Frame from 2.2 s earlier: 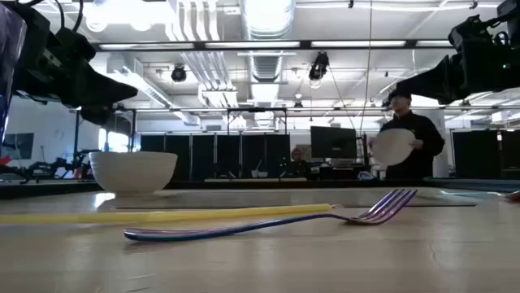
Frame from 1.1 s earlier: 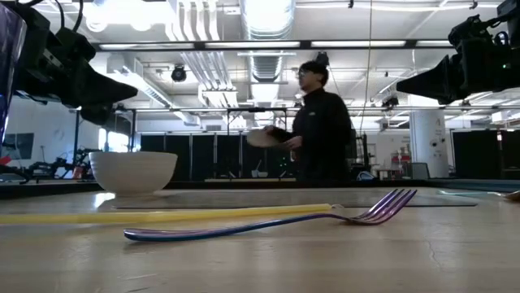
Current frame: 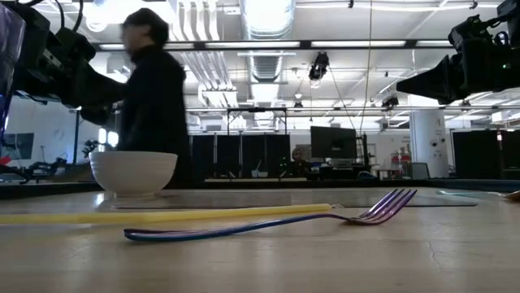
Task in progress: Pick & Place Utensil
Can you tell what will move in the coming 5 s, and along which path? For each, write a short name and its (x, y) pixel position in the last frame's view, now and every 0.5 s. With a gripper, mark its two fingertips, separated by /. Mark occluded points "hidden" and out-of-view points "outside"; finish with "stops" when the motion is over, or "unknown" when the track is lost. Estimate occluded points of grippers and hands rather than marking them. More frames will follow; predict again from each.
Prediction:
robot's left gripper: (133, 104)/(133, 104) (133, 104)/(133, 104) (133, 104)/(133, 104) (133, 104)/(133, 104) (134, 102)/(133, 102) (144, 85)/(142, 77) (144, 62)/(147, 53) (140, 81)/(147, 75) (122, 80)/(132, 76) (107, 107)/(118, 104) (97, 129)/(109, 128)

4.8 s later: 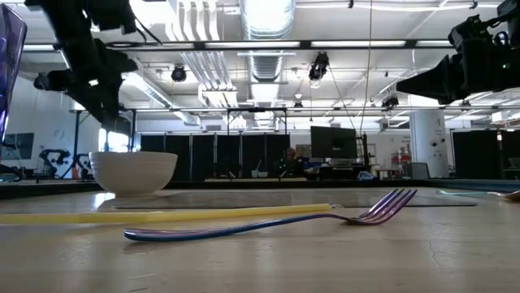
white bowl: (133, 173) (133, 173) (133, 173) (133, 173) (134, 173) (128, 173) (140, 163) (178, 123) (214, 77) (239, 67) (255, 86)
robot's left gripper: (102, 119)/(114, 117) (96, 141)/(108, 141) (95, 150)/(107, 152) (97, 159)/(108, 162) (97, 168)/(109, 170) (105, 168)/(106, 168) (123, 152)/(123, 152) (162, 122)/(162, 122) (198, 87)/(198, 87) (224, 76)/(225, 75) (237, 99)/(237, 99)

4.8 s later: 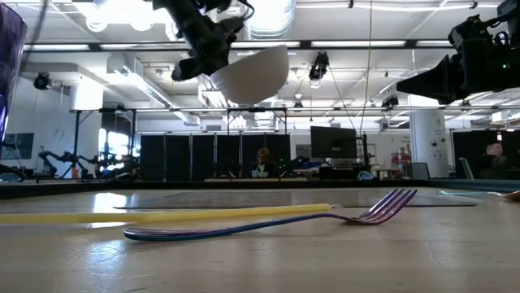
white bowl: (251, 75) (262, 102) (265, 139) (276, 166) stops
robot's left gripper: (231, 89)/(231, 88) (239, 119)/(240, 119) (239, 148)/(239, 148) (249, 165)/(249, 165) (246, 167)/(248, 166) (250, 165)/(256, 162) (250, 146)/(260, 142) (258, 107)/(265, 100) (245, 52)/(250, 42) (225, 28)/(225, 15) (200, 33)/(196, 20)
robot's right gripper: (398, 87)/(397, 88) (398, 87)/(397, 88) (398, 87)/(397, 88) (398, 87)/(397, 88) (398, 87)/(397, 88) (398, 87)/(397, 88) (398, 87)/(397, 88) (398, 87)/(397, 88) (398, 87)/(397, 88) (397, 86)/(397, 87) (399, 46)/(399, 49)

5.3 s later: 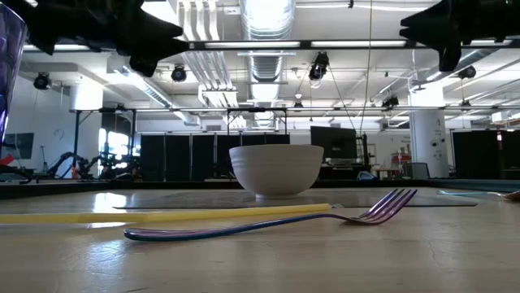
gold spoon with teal handle: (488, 195) (488, 195) (488, 195) (488, 195) (488, 195) (488, 195) (488, 195) (488, 195) (487, 193) (487, 192) (474, 164)
robot's left gripper: (187, 44)/(182, 31) (181, 34)/(174, 19) (180, 31)/(173, 16) (179, 29)/(172, 15) (179, 31)/(172, 16) (179, 35)/(172, 20) (179, 36)/(172, 21) (179, 35)/(172, 21) (179, 35)/(172, 21) (178, 37)/(172, 22) (180, 33)/(174, 16)
robot's right gripper: (400, 26)/(399, 34) (391, 29)/(395, 41) (423, 70)/(431, 80) (446, 115)/(456, 120) (470, 154)/(481, 153) (479, 170)/(490, 167) (483, 182)/(494, 179) (484, 198)/(495, 195) (489, 201)/(492, 200) (487, 195)/(488, 195) (467, 166)/(467, 166)

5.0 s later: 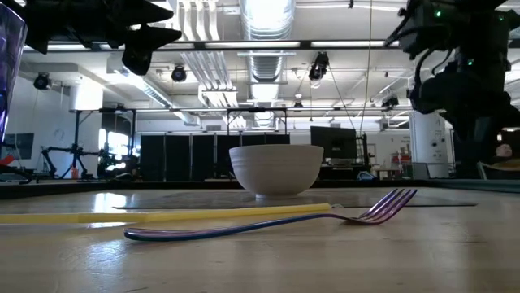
gold spoon with teal handle: (474, 164) (457, 132) (414, 103) (371, 77) (329, 59) (300, 56) (278, 52) (267, 50) (262, 49) stops
robot's left gripper: (180, 33)/(174, 16) (197, 34)/(193, 17) (216, 46)/(213, 30) (232, 53)/(232, 37) (242, 54)/(242, 38) (244, 55)/(245, 42) (244, 51)/(246, 40) (244, 50)/(246, 39) (245, 44)/(248, 31) (264, 52)/(269, 40) (262, 42)/(263, 38)
robot's right gripper: (467, 166)/(467, 166) (441, 134)/(441, 134) (404, 103)/(404, 103) (364, 76)/(364, 76) (327, 61)/(327, 61) (298, 65)/(298, 65) (276, 52)/(276, 52) (261, 54)/(261, 54) stops

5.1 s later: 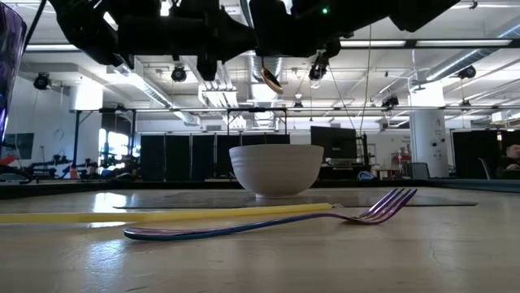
gold spoon with teal handle: (262, 48) (261, 53) (260, 58) (263, 58) (264, 53) (264, 53) (264, 53) (264, 54) (263, 55) (284, 62) (313, 59)
robot's left gripper: (262, 41)/(263, 39) (263, 39)/(263, 38) (263, 44)/(263, 44) (267, 42)/(267, 42) (268, 37)/(268, 37) (268, 36)/(268, 36) (268, 37)/(268, 37) (268, 39)/(268, 38) (268, 40)/(268, 39) (268, 46)/(268, 40) (262, 51)/(263, 43)
robot's right gripper: (259, 52)/(260, 52) (259, 52)/(260, 52) (267, 52)/(275, 53) (274, 10)/(279, 17) (257, 3)/(262, 13) (252, 5)/(257, 15) (248, 11)/(251, 15) (250, 17)/(250, 17) (251, 21)/(251, 21) (260, 35)/(260, 35) (294, 27)/(294, 27)

